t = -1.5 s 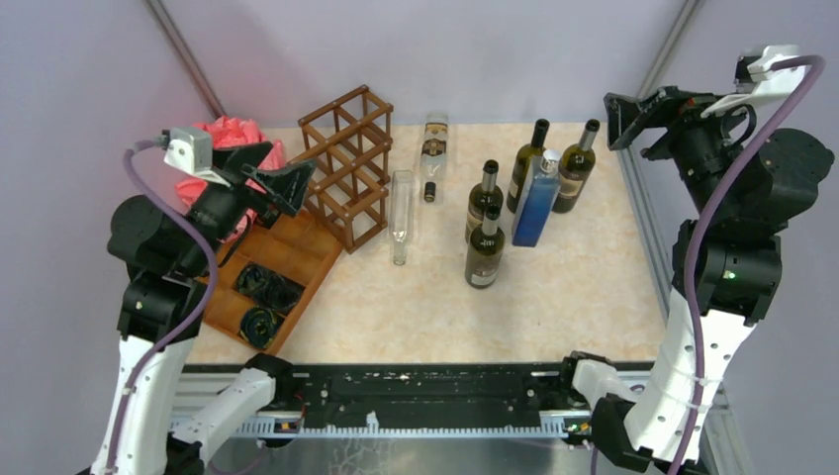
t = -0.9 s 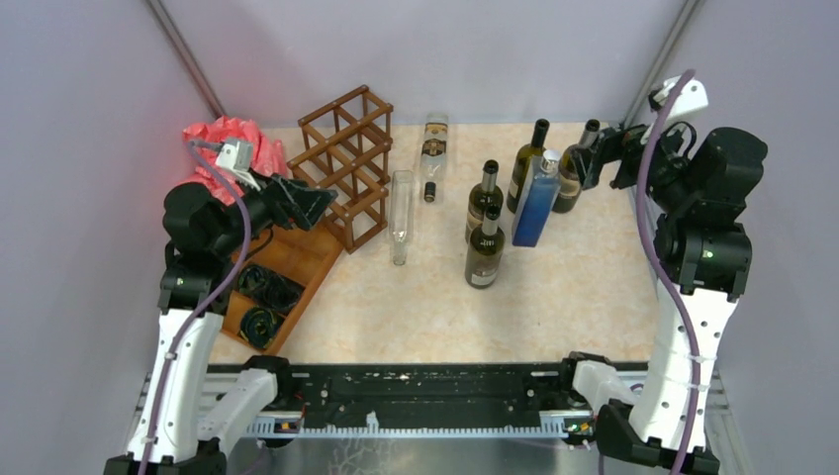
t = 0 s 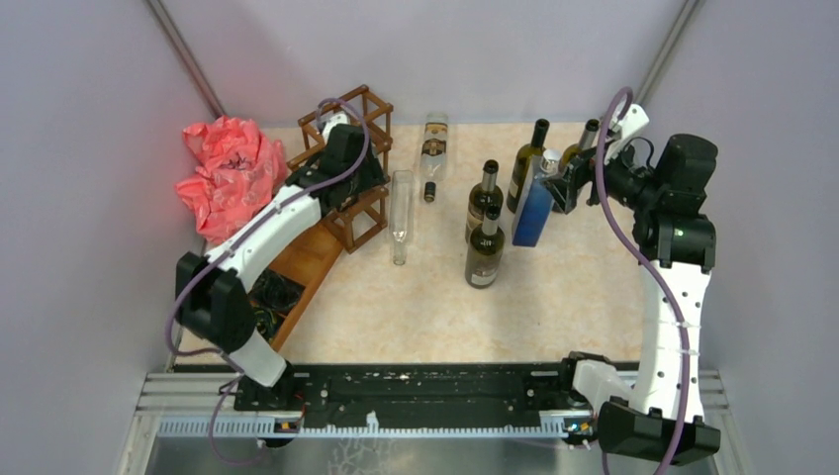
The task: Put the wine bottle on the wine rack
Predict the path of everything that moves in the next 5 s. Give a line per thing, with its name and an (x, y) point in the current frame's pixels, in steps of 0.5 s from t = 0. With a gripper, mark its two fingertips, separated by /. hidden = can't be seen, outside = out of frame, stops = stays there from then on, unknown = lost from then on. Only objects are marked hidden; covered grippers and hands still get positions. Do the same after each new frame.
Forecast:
wooden wine rack: (345, 168) (345, 168) (345, 168) (352, 165) (360, 161) (345, 161) (342, 160) (343, 158) (345, 155) stops
robot's left gripper: (353, 181)/(378, 172) (350, 187)/(372, 176) (358, 185)/(374, 177) (361, 189)/(372, 184) (359, 186)/(366, 183) (340, 184)/(347, 180) (341, 185)/(347, 179) (340, 179)/(345, 173) stops
robot's right gripper: (542, 179)/(578, 153) (540, 176)/(576, 150) (540, 177)/(575, 151) (539, 177)/(575, 151) (539, 178)/(574, 152) (535, 180)/(569, 152) (531, 178)/(562, 146) (528, 165)/(558, 130) (515, 154)/(541, 114) (476, 156)/(494, 113) (435, 176)/(448, 132)

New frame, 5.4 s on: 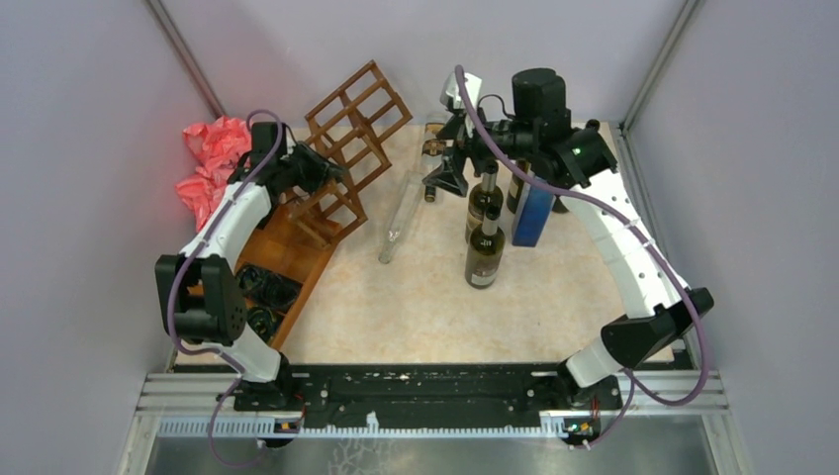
wooden wine rack: (346, 150) (344, 146) (344, 147) (347, 159) (350, 169) (354, 168) (355, 170) (354, 177) (358, 181) stops
robot's left gripper: (340, 176)/(344, 169) (338, 171)/(341, 163) (341, 170)/(343, 163) (345, 173)/(346, 165) (350, 181)/(351, 173) (350, 176)/(350, 168) (347, 183)/(347, 154) (316, 183)/(326, 157) (257, 175)/(280, 151) (260, 176)/(292, 170) (302, 193)/(324, 201)
robot's right gripper: (422, 181)/(435, 138) (403, 183)/(415, 142) (379, 174)/(395, 140) (373, 165)/(390, 135) (370, 158)/(379, 143) (374, 165)/(376, 162) stops

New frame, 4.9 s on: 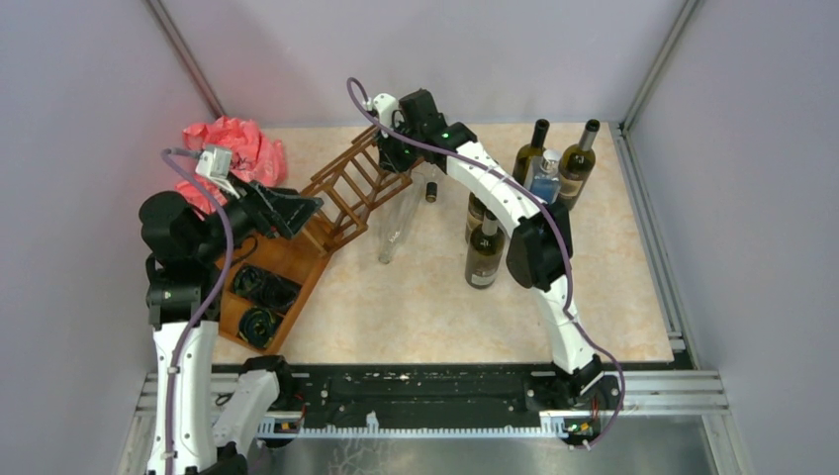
wooden wine rack: (359, 182) (359, 182) (358, 182) (357, 182) (358, 173) (359, 163) (361, 155) stops
robot's left gripper: (296, 190)/(320, 198) (333, 215)/(353, 226) (340, 226)/(366, 251) (336, 221)/(359, 246) (350, 231)/(354, 235) (345, 213)/(347, 215) (345, 198)/(347, 199) (343, 192)/(345, 194) (329, 184)/(347, 199) (323, 182)/(343, 197) (311, 187)/(330, 198)
robot's right gripper: (379, 167)/(381, 164) (378, 167)/(380, 164) (377, 167)/(379, 164) (377, 167)/(379, 165) (375, 166)/(377, 164) (363, 161)/(377, 144) (360, 154)/(378, 122) (382, 169)/(396, 128) (397, 185)/(410, 141) (427, 190)/(438, 141) (441, 198)/(452, 152)

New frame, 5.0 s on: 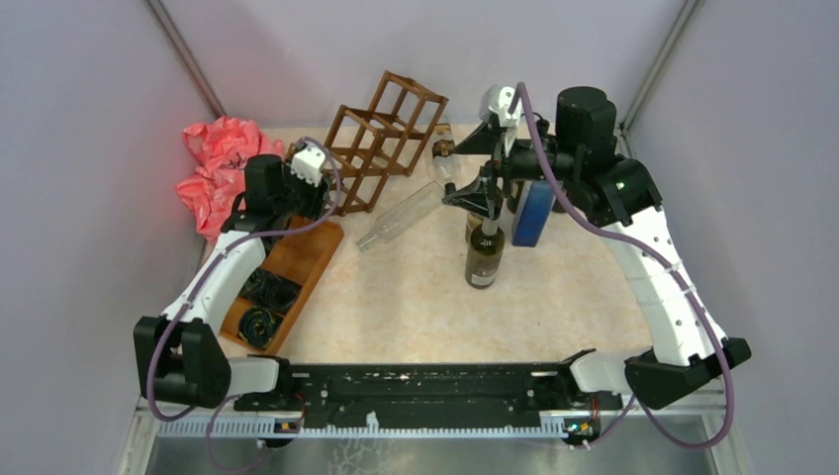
robot's left gripper: (309, 186)/(329, 197) (282, 176)/(319, 185) (288, 164)/(308, 162) (288, 143)/(290, 135) (300, 145)/(299, 136) (301, 143)/(298, 136) (304, 130)/(302, 121) (313, 152)/(319, 161) (362, 202)/(377, 215) (374, 236)/(396, 260) (383, 220)/(404, 246)
robot's right gripper: (443, 198)/(453, 151) (469, 203)/(482, 153) (510, 201)/(533, 153) (539, 177)/(565, 141) (538, 178)/(563, 142) (539, 178)/(563, 142) (538, 181)/(562, 145) (537, 185)/(560, 148) (538, 223)/(566, 184) (534, 265)/(560, 235) (525, 271)/(548, 246)

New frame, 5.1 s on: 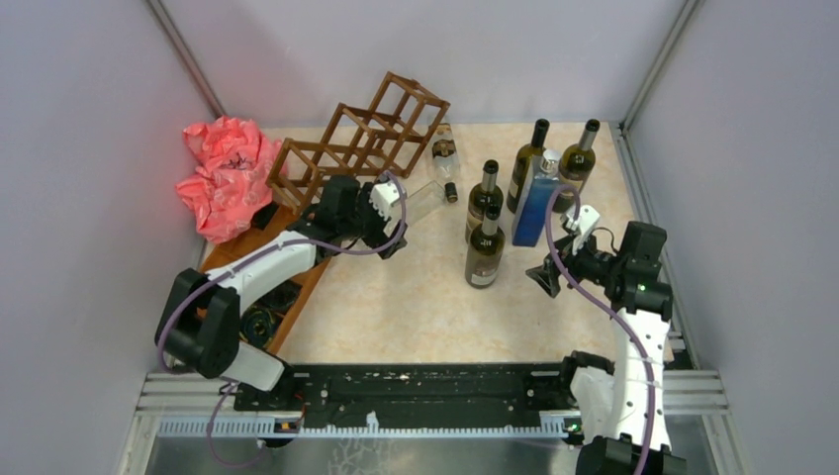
clear empty glass bottle: (405, 214) (405, 214) (405, 214) (404, 214) (403, 215) (402, 216) (402, 226) (394, 241) (380, 248) (369, 237) (363, 219)
robot's left gripper: (385, 217)/(406, 243) (390, 207)/(411, 233) (389, 207)/(411, 229) (388, 219)/(406, 236) (389, 222)/(404, 236) (389, 222)/(404, 236) (389, 232)/(405, 244) (379, 255)/(398, 263) (367, 267)/(388, 269) (359, 256)/(381, 253) (359, 238)/(380, 230)

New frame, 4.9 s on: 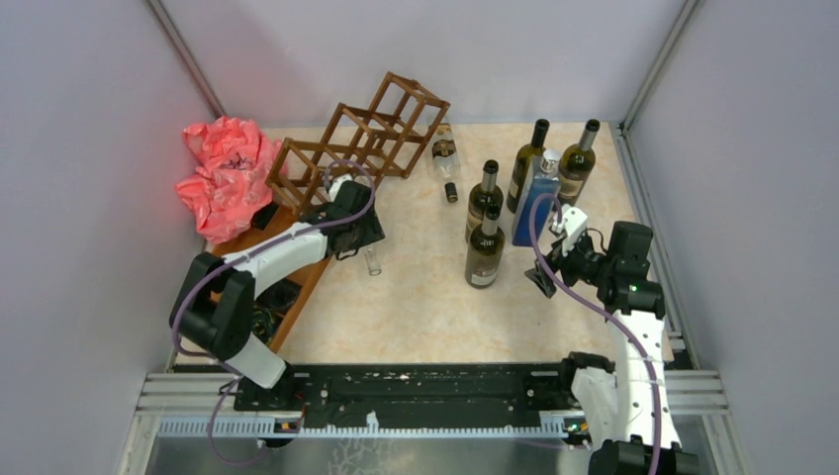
clear empty glass bottle: (363, 220) (366, 210) (358, 206) (350, 200) (346, 193) (341, 189) (340, 190) (340, 188) (338, 190) (343, 199) (351, 220)
robot's left gripper: (358, 241)/(380, 233) (359, 229)/(379, 219) (352, 221)/(372, 210) (344, 216)/(364, 205) (339, 209)/(359, 198) (335, 206)/(355, 196) (332, 206)/(352, 198) (329, 205)/(352, 195) (324, 210)/(353, 198) (326, 230)/(357, 218) (335, 239)/(364, 229)

